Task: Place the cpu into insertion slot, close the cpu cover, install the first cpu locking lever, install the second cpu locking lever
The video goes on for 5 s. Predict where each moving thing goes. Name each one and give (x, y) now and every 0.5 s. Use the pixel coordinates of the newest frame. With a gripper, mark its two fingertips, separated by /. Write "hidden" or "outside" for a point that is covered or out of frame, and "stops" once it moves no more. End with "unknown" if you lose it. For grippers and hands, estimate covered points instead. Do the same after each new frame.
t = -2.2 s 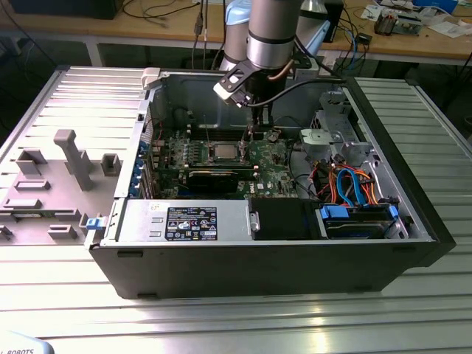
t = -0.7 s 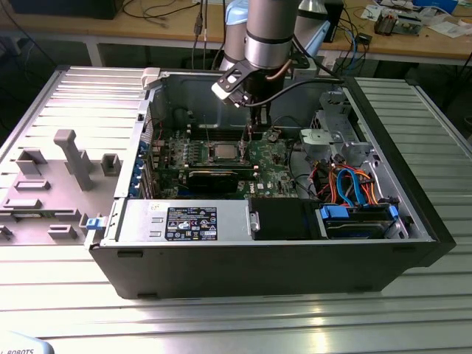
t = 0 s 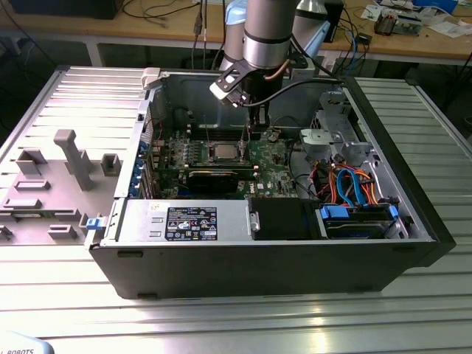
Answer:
metal cpu socket cover: (244, 143) (244, 143) (244, 143) (243, 143) (238, 145) (226, 150) stops
gripper: (254, 147)/(254, 147) (254, 147)/(254, 147) (253, 147)/(253, 147) (252, 147)/(252, 147) (250, 147)/(250, 147) (249, 147)/(249, 147) (249, 147)/(249, 147) (249, 147)/(249, 147) (246, 147)/(246, 147) (242, 147)/(242, 147) (239, 148)/(239, 148)

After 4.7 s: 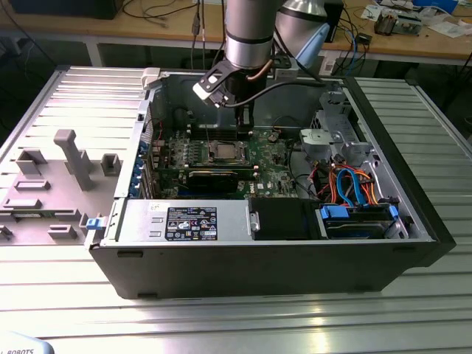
gripper: (241, 148)/(241, 147) (237, 148)/(237, 148) (235, 149)/(235, 149) (233, 151)/(233, 151) (230, 152)/(230, 152) (226, 152)/(226, 152) (225, 152)/(224, 152) (224, 152)/(224, 152) (224, 152)/(224, 152) (223, 153)/(223, 152) (219, 153)/(219, 153)

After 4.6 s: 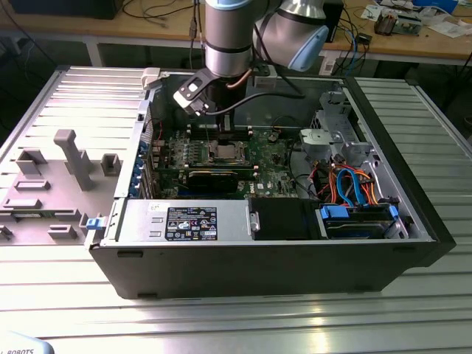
gripper: (222, 153)/(222, 152) (219, 154)/(219, 154) (217, 154)/(217, 154) (216, 155)/(216, 155) (214, 157)/(214, 157) (214, 160)/(214, 160) (214, 160)/(214, 160) (214, 158)/(214, 157) (220, 158)/(220, 157) stops

